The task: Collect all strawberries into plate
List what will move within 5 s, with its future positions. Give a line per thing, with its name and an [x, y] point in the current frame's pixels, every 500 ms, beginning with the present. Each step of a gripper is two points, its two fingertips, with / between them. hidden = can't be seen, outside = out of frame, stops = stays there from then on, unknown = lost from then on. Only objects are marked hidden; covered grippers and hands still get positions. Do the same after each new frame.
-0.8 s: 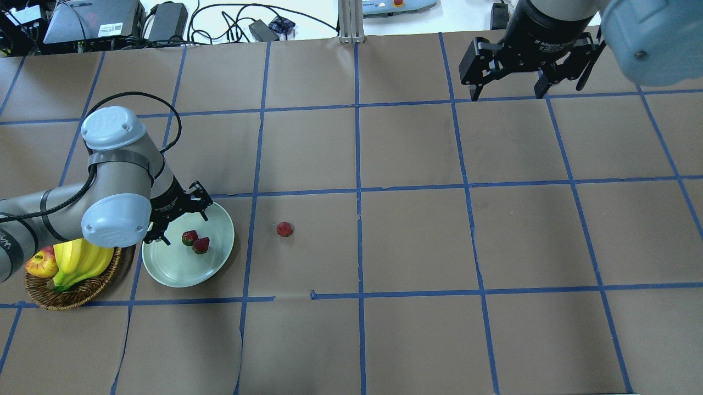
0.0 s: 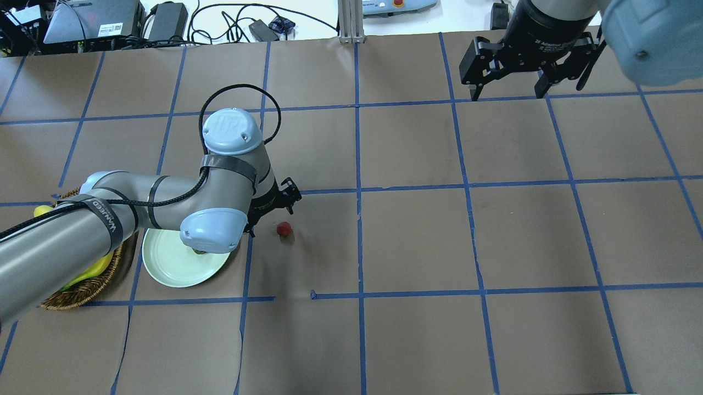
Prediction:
red strawberry: [285, 229] [285, 229] [282, 229] [262, 223] [204, 224] [159, 236] [163, 241] stops
robot's left gripper: [250, 230]/[284, 209] [263, 234]/[292, 215] [273, 231]/[285, 223] [258, 225]/[270, 217] [197, 225]/[211, 219] [148, 238]/[163, 233] [143, 238]/[172, 227] [104, 196]/[151, 180] [85, 150]/[139, 140] [137, 127]/[193, 128] [145, 111]/[202, 114]

